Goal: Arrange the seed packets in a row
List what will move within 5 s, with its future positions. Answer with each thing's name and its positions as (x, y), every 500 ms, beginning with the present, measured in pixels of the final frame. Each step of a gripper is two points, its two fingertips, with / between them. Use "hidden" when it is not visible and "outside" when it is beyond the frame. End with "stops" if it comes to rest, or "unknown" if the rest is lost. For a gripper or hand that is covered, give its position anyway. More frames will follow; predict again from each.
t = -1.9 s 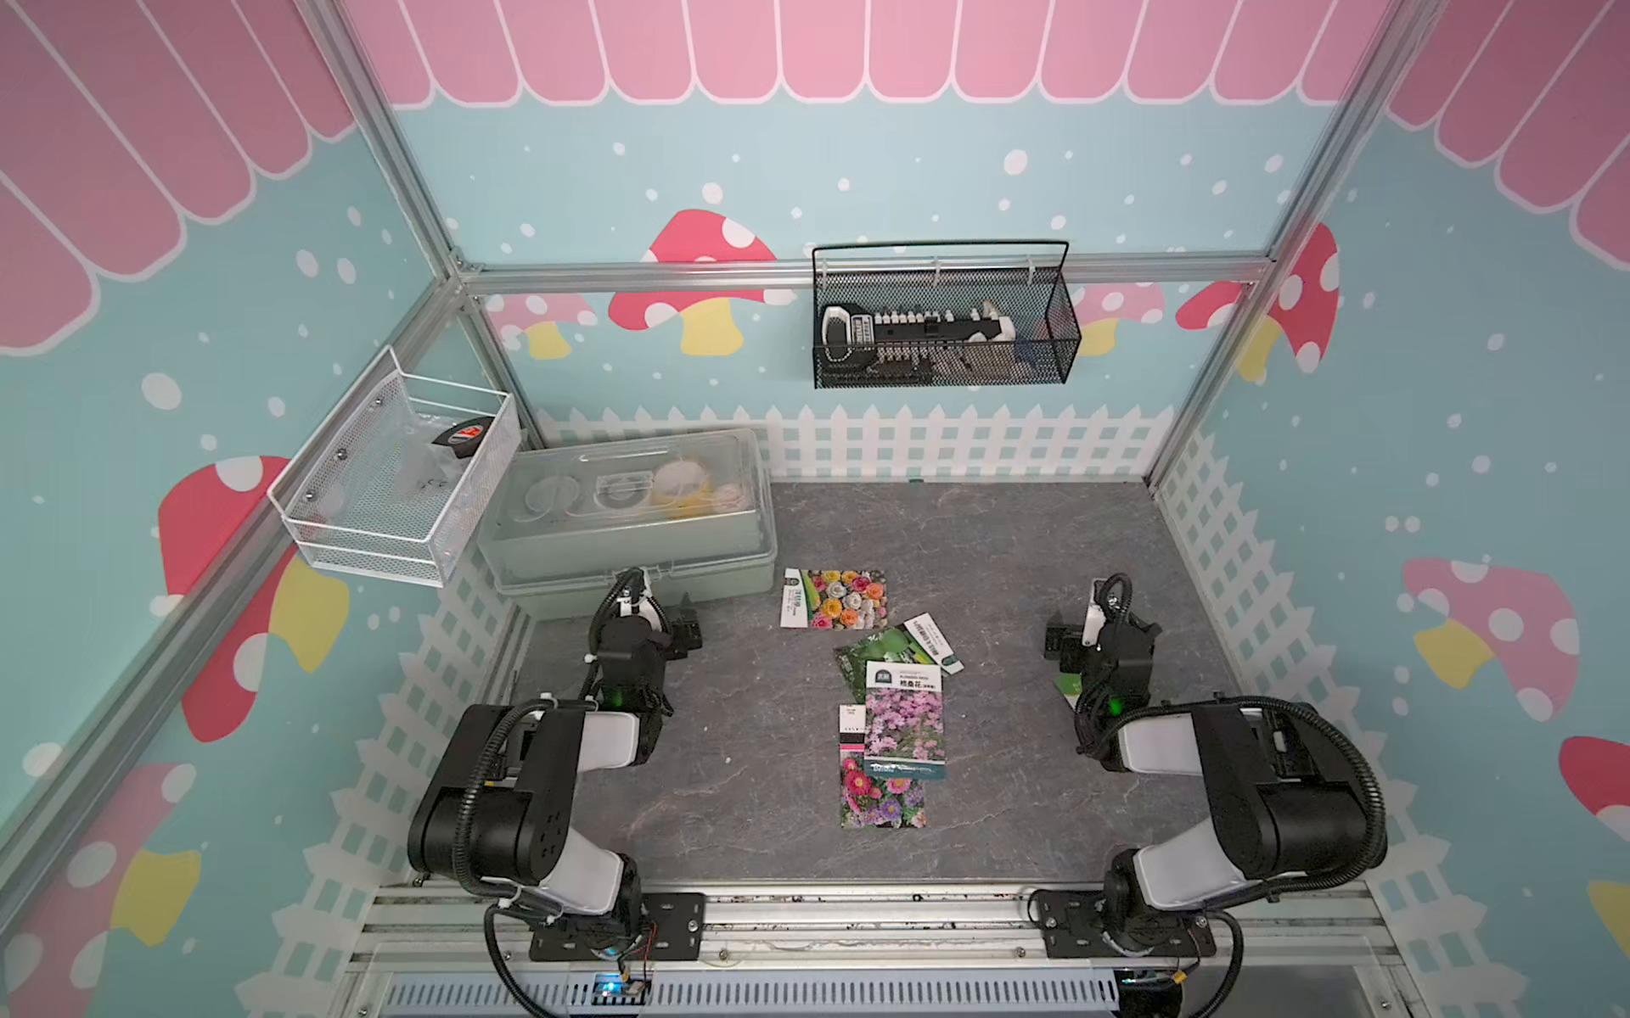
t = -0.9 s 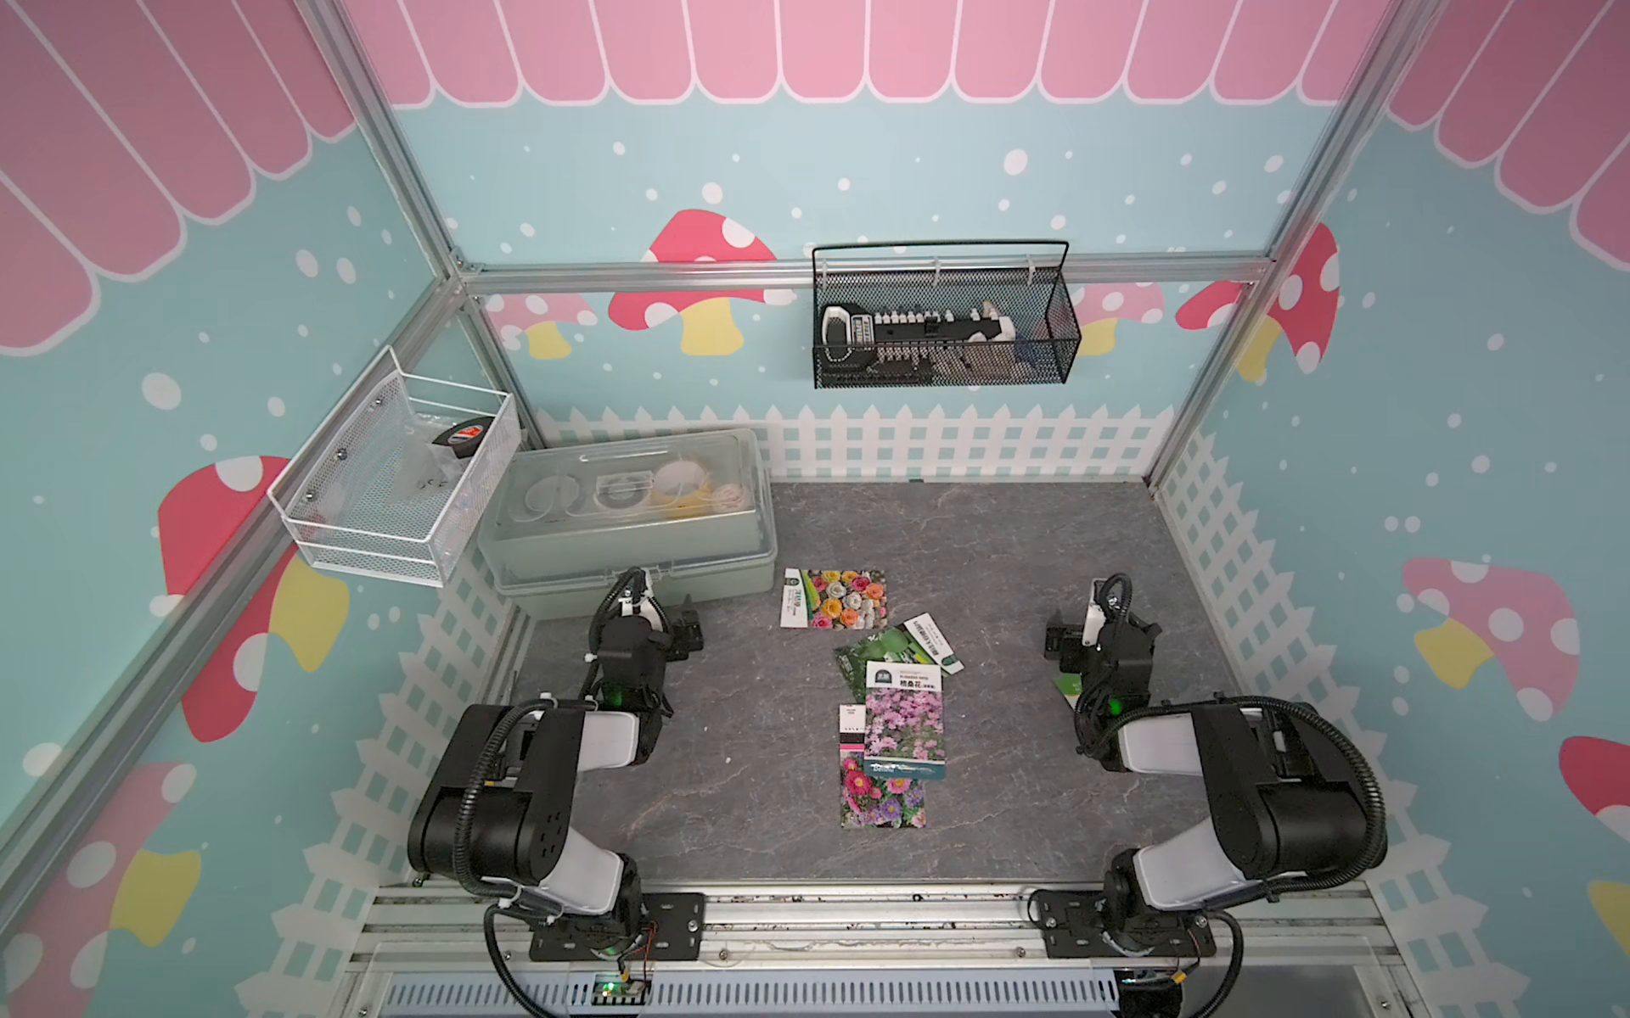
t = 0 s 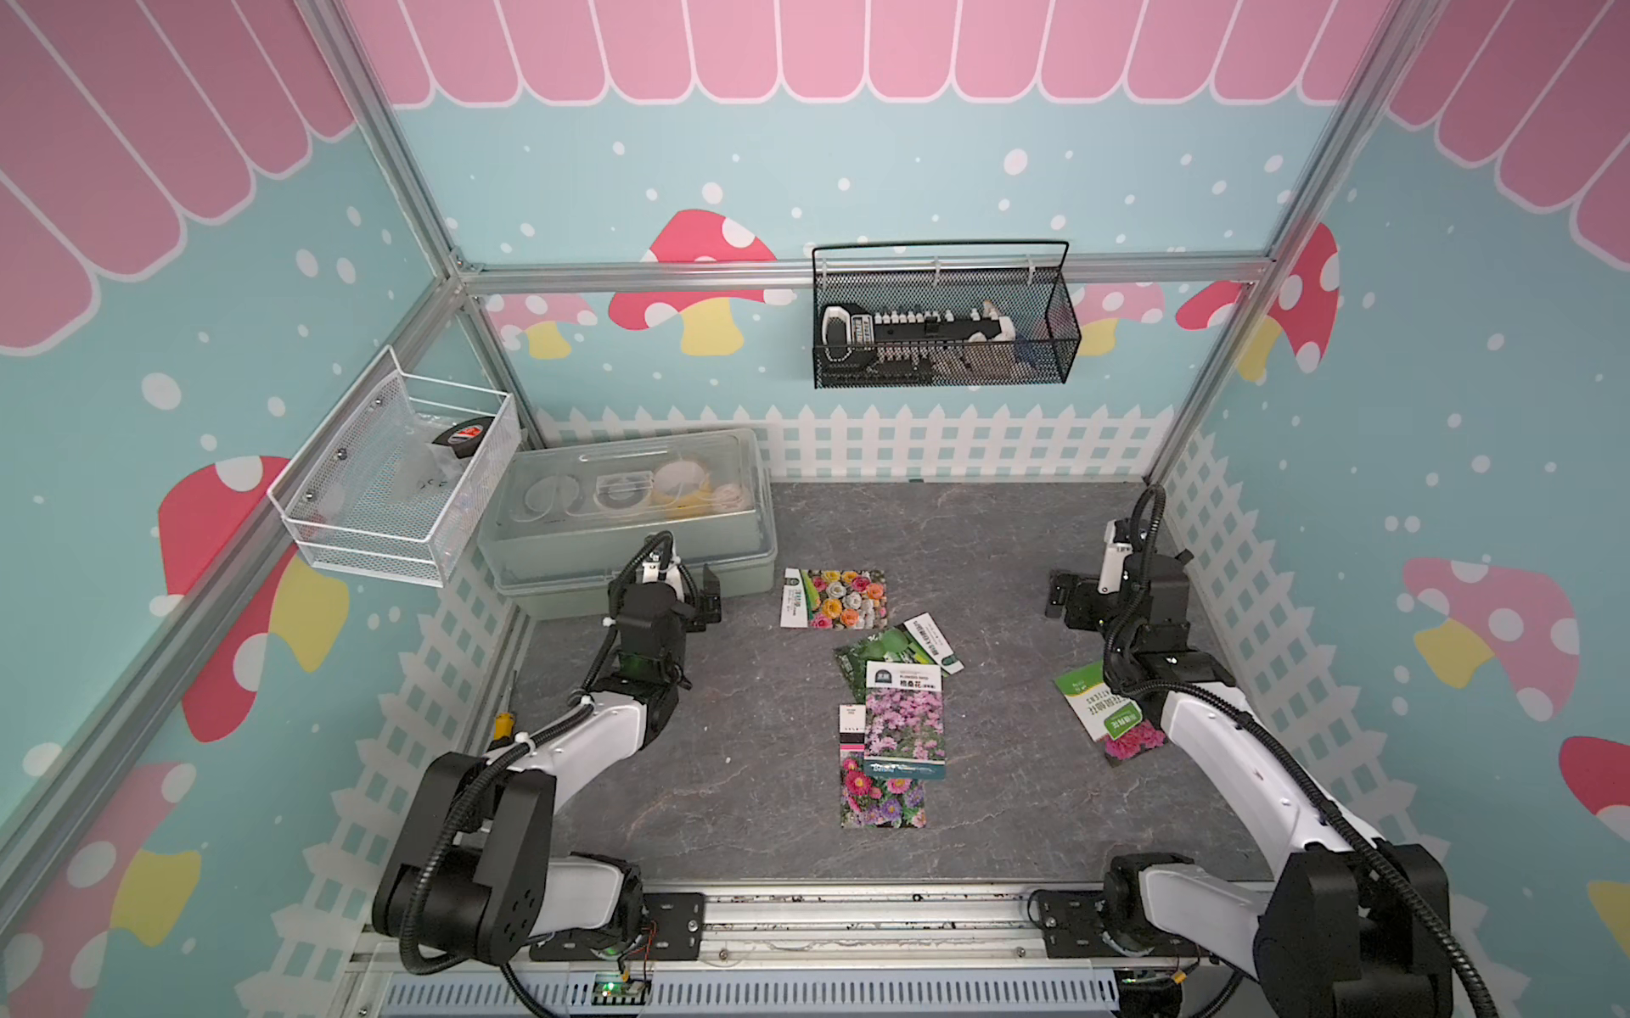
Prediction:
pink flower seed packet with teal band: (904, 720) (904, 720) (904, 720) (904, 720) (904, 720) (904, 720) (898, 718) (894, 720) (902, 694) (902, 664) (907, 648)
robot's left gripper: (638, 570)/(705, 568) (702, 570)/(768, 560) (768, 629)/(825, 611) (793, 650)/(846, 635) (837, 672)/(881, 661) (855, 679)/(888, 669) (861, 679)/(889, 668) (857, 676)/(886, 665) (830, 665)/(866, 653) (839, 671)/(868, 663) (887, 653)/(896, 653)
robot's right gripper: (1052, 573)/(1120, 580) (987, 609)/(1038, 619) (952, 647)/(994, 659) (942, 666)/(981, 678) (933, 683)/(968, 695) (916, 682)/(934, 690) (925, 684)/(928, 686) (922, 687)/(923, 688) (921, 649)/(922, 649) (919, 628)/(920, 629) (922, 612)/(923, 612)

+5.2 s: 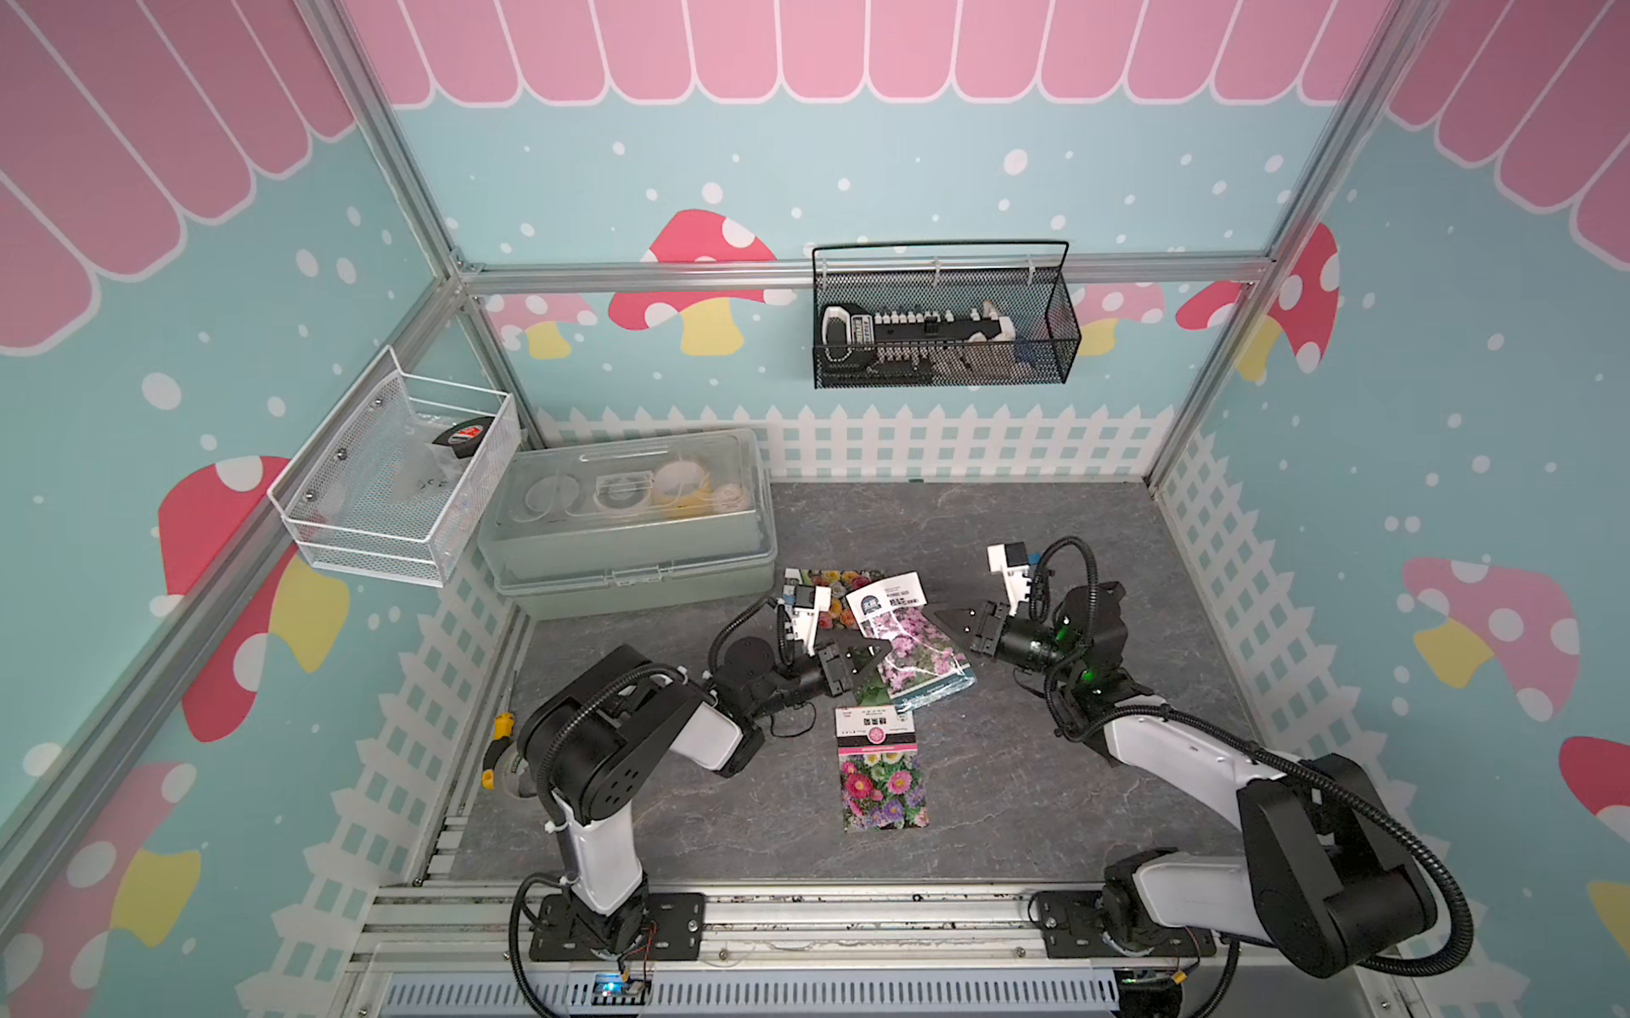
pink flower seed packet with teal band: (909, 641) (899, 636) (843, 641) (808, 673) (781, 666) (788, 681) (795, 702) stops
robot's left gripper: (888, 647)/(890, 647) (875, 646)/(876, 646) (818, 644)/(819, 643) (777, 700)/(779, 698) (756, 656)/(758, 655) (775, 687)/(776, 685) (743, 705)/(782, 673) (748, 671)/(800, 653) (795, 676)/(845, 667) stops
robot's right gripper: (924, 608)/(924, 608) (914, 611)/(924, 622) (942, 594)/(953, 612) (933, 592)/(942, 610) (927, 607)/(932, 630) (915, 621)/(934, 637) (910, 665)/(941, 678) (914, 683)/(946, 701) (896, 674)/(923, 697) (898, 670)/(906, 680) (927, 658)/(928, 659)

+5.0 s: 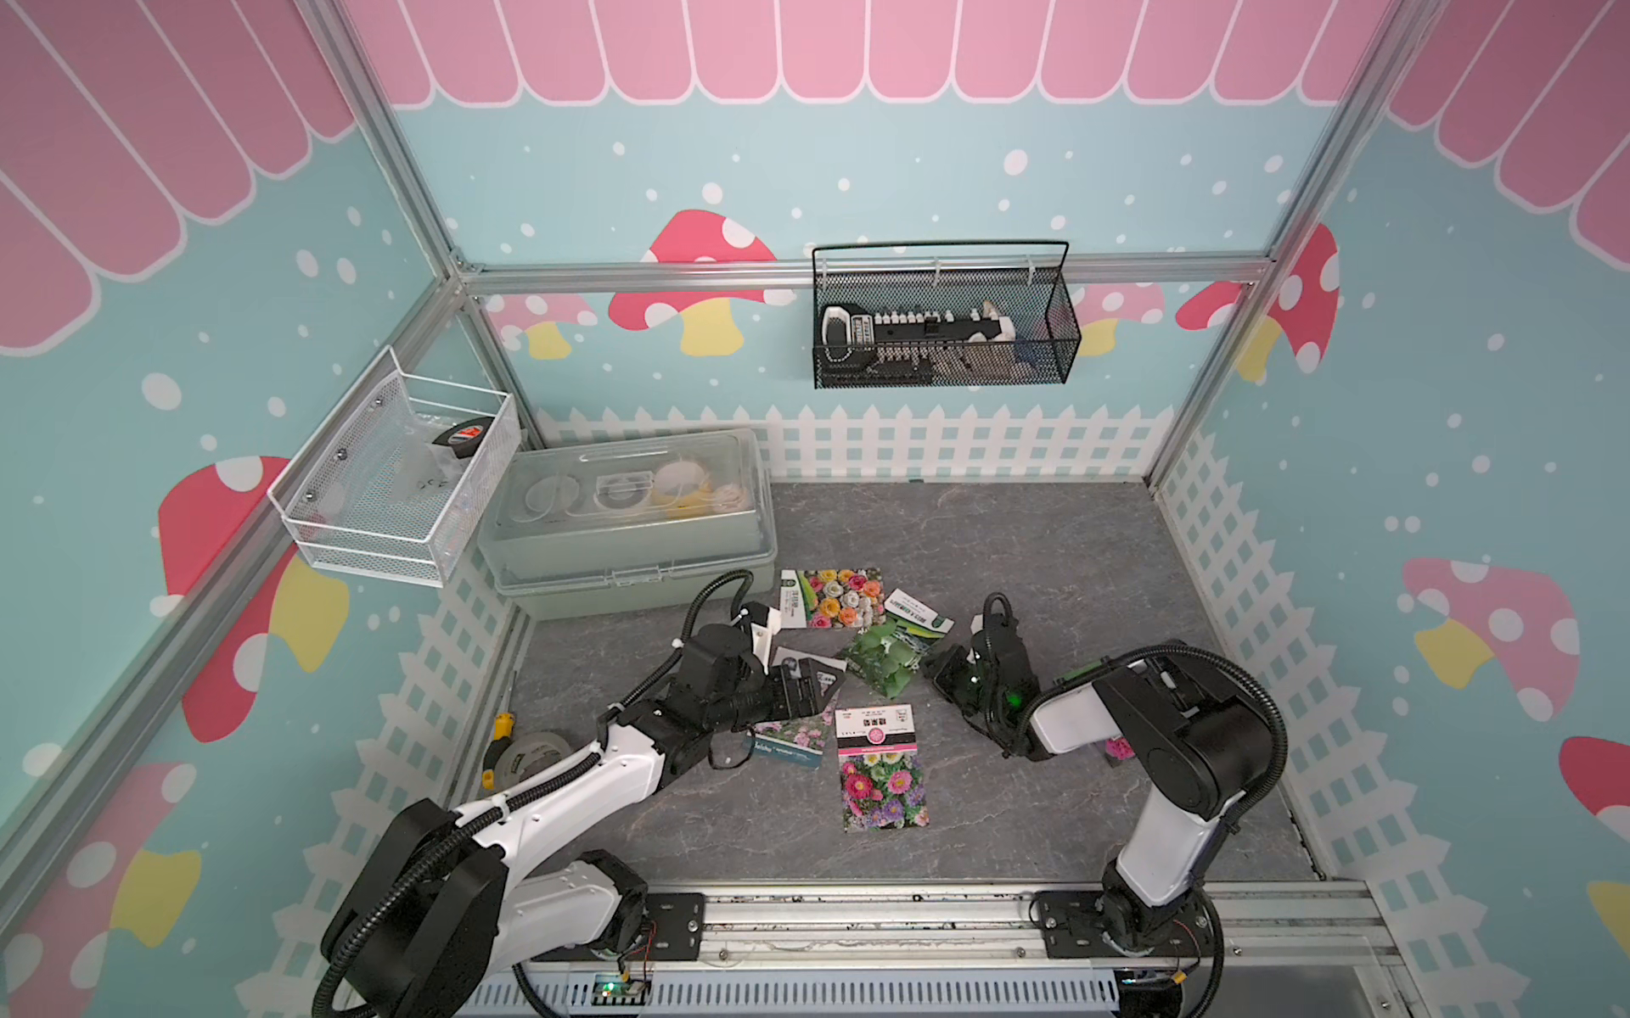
robot's left gripper: (795, 684)/(842, 677) (796, 686)/(843, 679) (767, 703)/(822, 688) (748, 711)/(807, 694) (727, 720)/(787, 702) (705, 745)/(769, 725) (762, 727)/(821, 715) (841, 760)/(891, 757) (859, 729)/(911, 723) (868, 710)/(919, 704) (833, 678)/(885, 667)
robot's right gripper: (923, 660)/(924, 661) (990, 606)/(991, 607) (931, 631)/(952, 641) (911, 720)/(934, 726) (925, 761)/(952, 769) (892, 708)/(919, 713) (903, 733)/(933, 737) (892, 726)/(918, 730) (898, 725)/(926, 729) stops

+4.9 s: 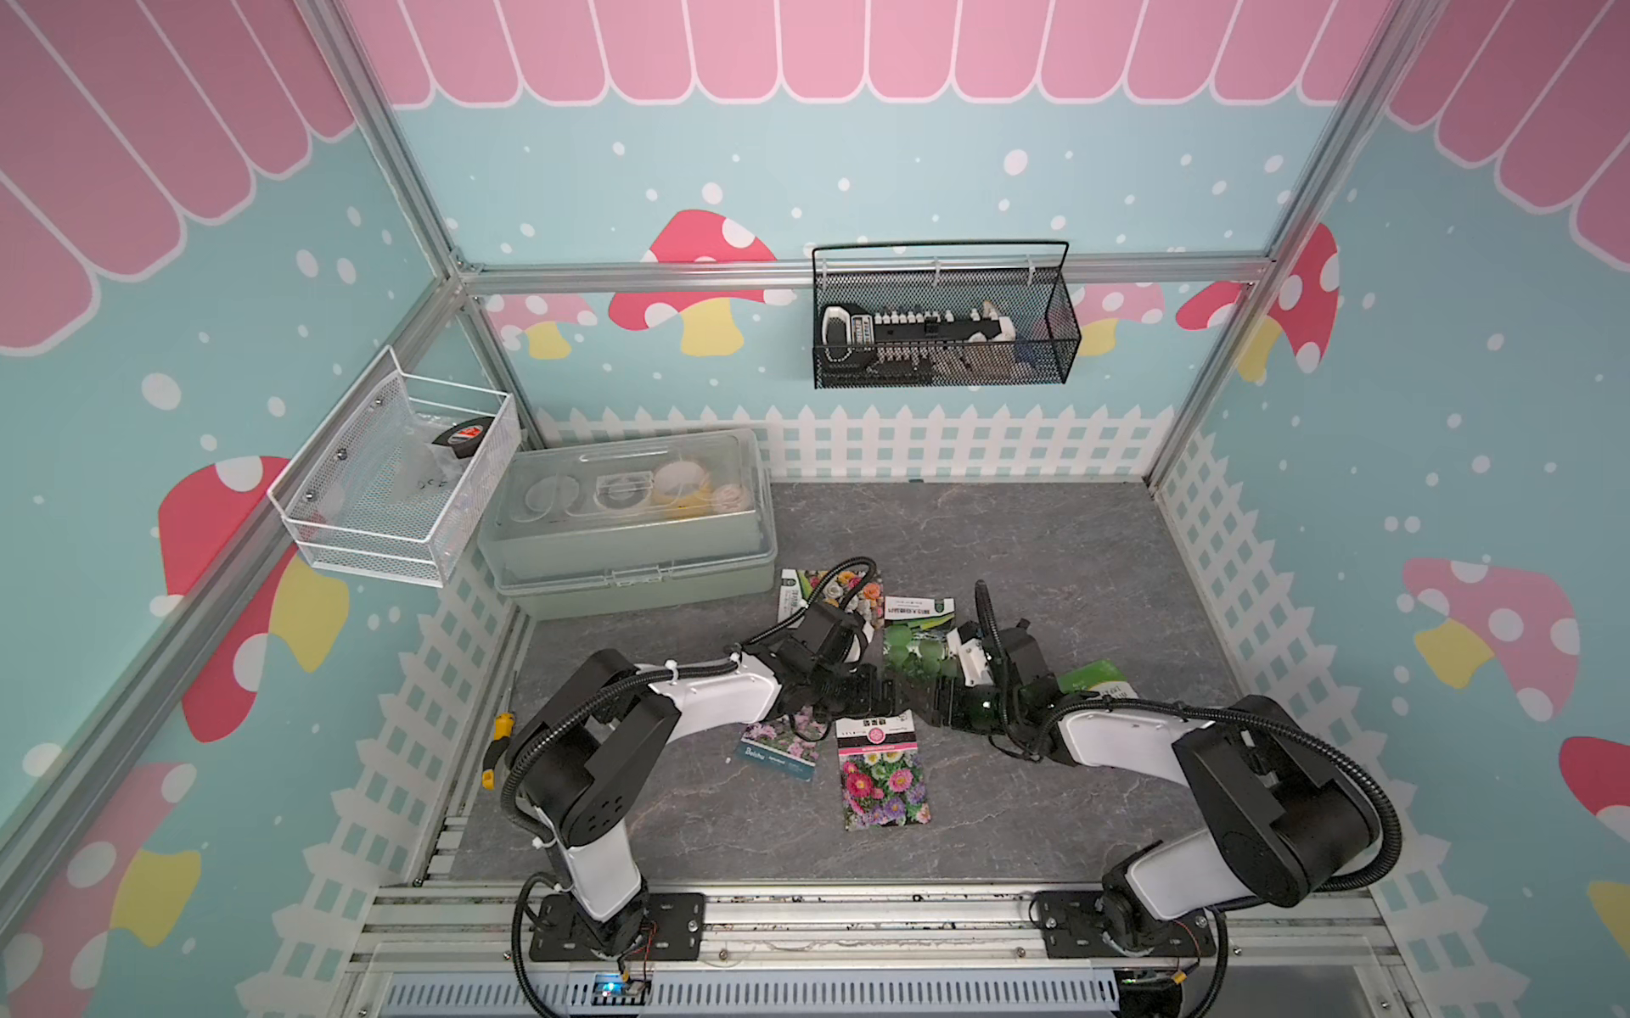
pink flower seed packet with teal band: (792, 715) (787, 713) (787, 713) (787, 713) (784, 714) (764, 723) stops
robot's left gripper: (861, 704)/(911, 698) (814, 663)/(866, 650) (797, 634)/(854, 622) (686, 713)/(744, 681) (684, 721)/(734, 683) (712, 684)/(760, 648) (718, 663)/(765, 627) (775, 639)/(829, 620) (825, 661)/(875, 647) (844, 676)/(887, 663) (866, 698)/(876, 695)
robot's right gripper: (905, 702)/(934, 708) (898, 725)/(925, 729) (898, 736)/(927, 738) (837, 685)/(865, 684) (795, 706)/(822, 702) (777, 737)/(803, 730) (771, 747)/(798, 740) (825, 728)/(854, 719) (915, 789)/(949, 790) (900, 792)/(931, 804) (889, 779)/(915, 792)

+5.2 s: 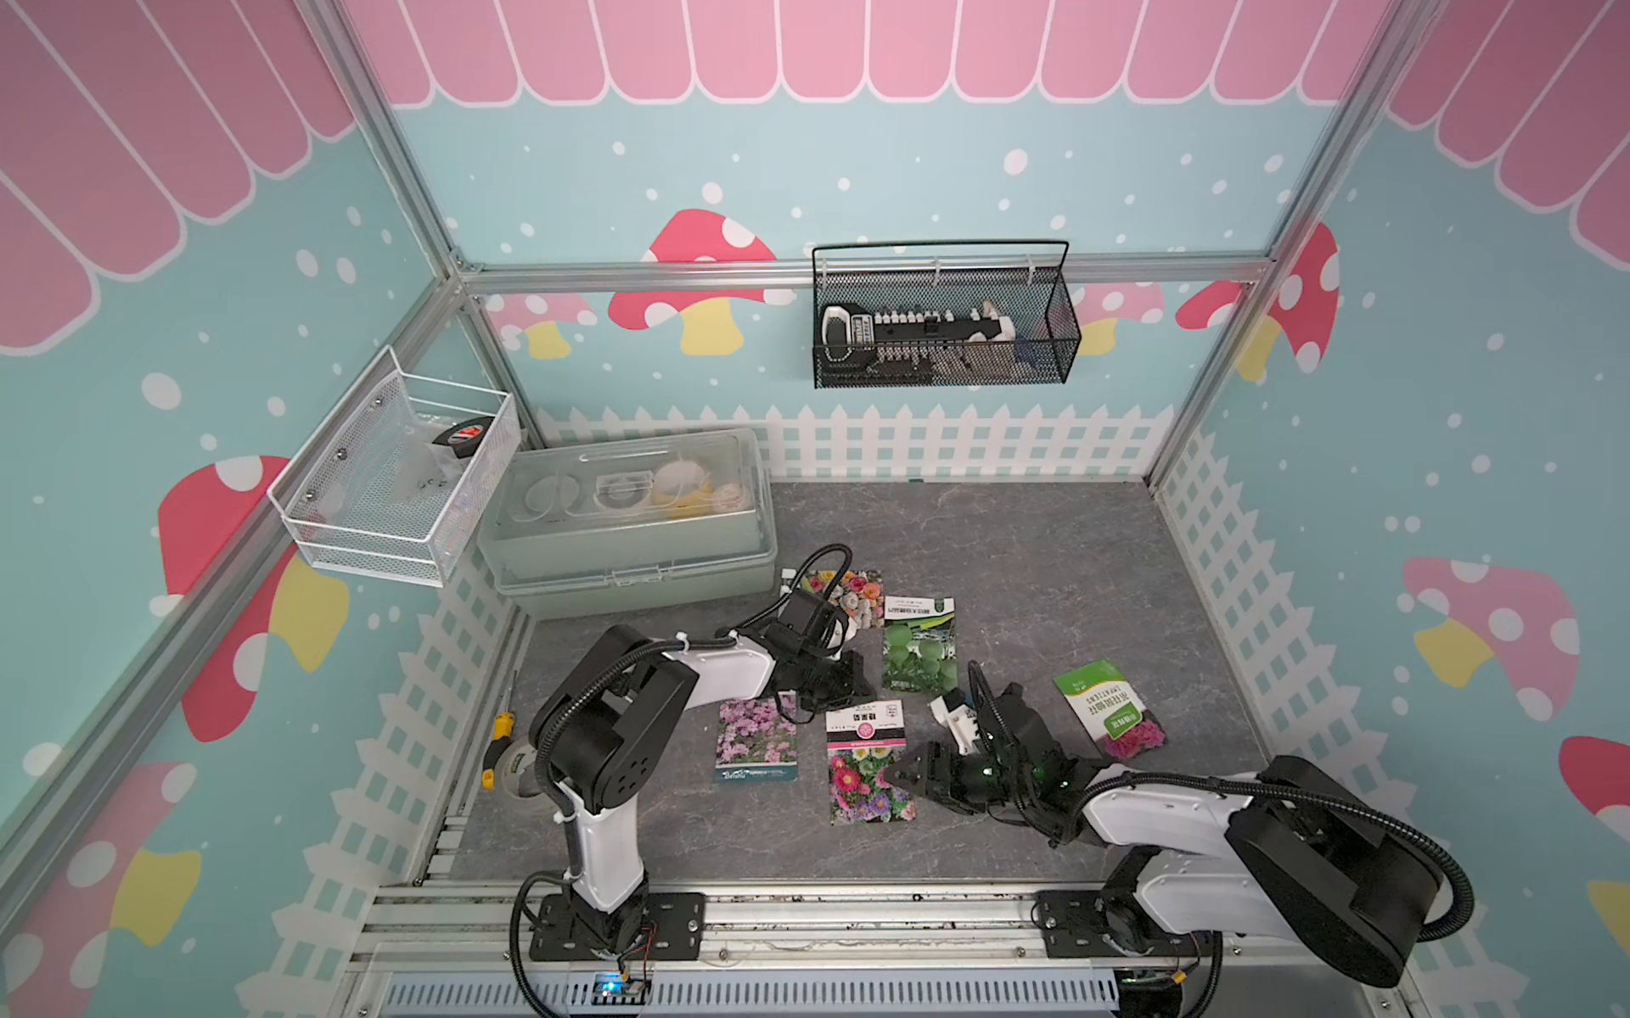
red and purple flower seed packet: (868, 761) (854, 755) (848, 753) (849, 753) (851, 753) (856, 748) (863, 741) (886, 728) (870, 721) (854, 714) (838, 708)
robot's left gripper: (873, 698)/(876, 697) (875, 697)/(879, 695) (852, 680)/(886, 672) (791, 768)/(836, 747) (776, 793)/(825, 771) (813, 780)/(857, 759) (844, 768)/(877, 752) (856, 762)/(871, 754) (855, 733)/(875, 725) (770, 743)/(795, 730) (716, 745)/(745, 725)
robot's right gripper: (886, 775)/(912, 787) (888, 781)/(893, 784) (884, 748)/(903, 758) (878, 708)/(903, 718) (866, 702)/(889, 709) (866, 703)/(887, 709) (864, 708)/(881, 712) (869, 729)/(882, 734) (884, 746)/(885, 746) (858, 720)/(859, 720) (834, 716)/(835, 716)

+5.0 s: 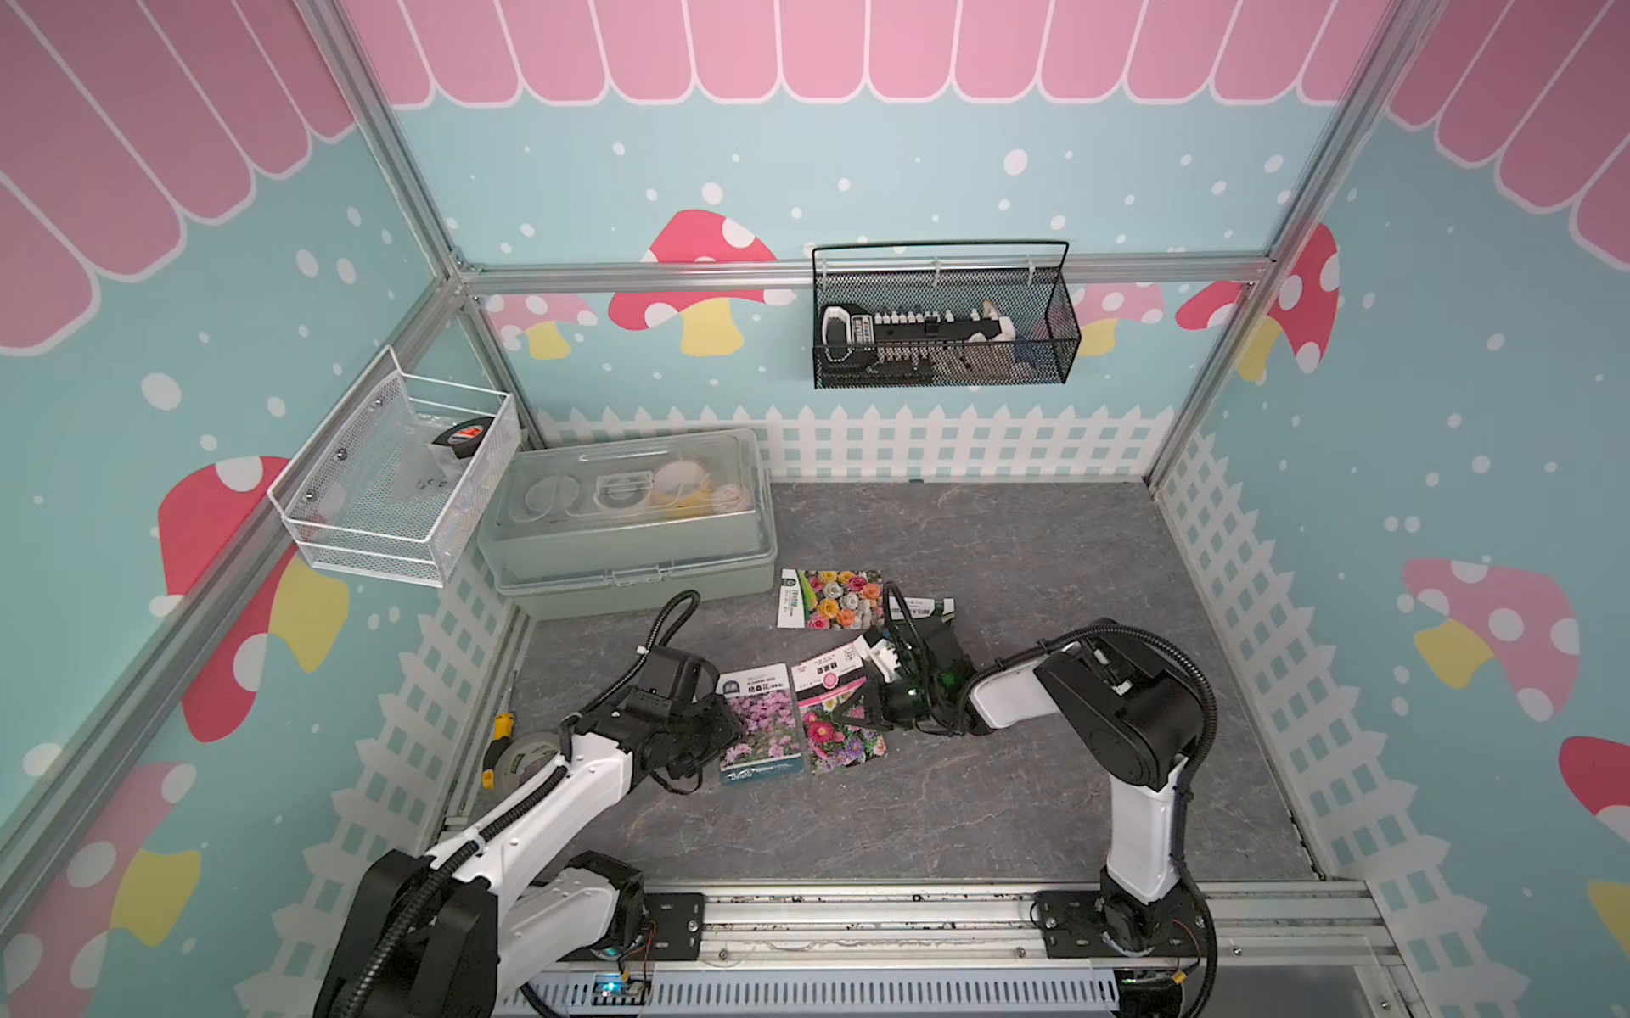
robot's left gripper: (716, 745)/(745, 725) (699, 734)/(729, 712) (705, 706)/(735, 684) (774, 705)/(805, 692) (810, 738)/(840, 728) (795, 755)/(826, 745) (783, 761)/(816, 752) (811, 717)/(843, 708) (807, 702)/(840, 692) (801, 692)/(833, 682) (804, 663)/(836, 653)

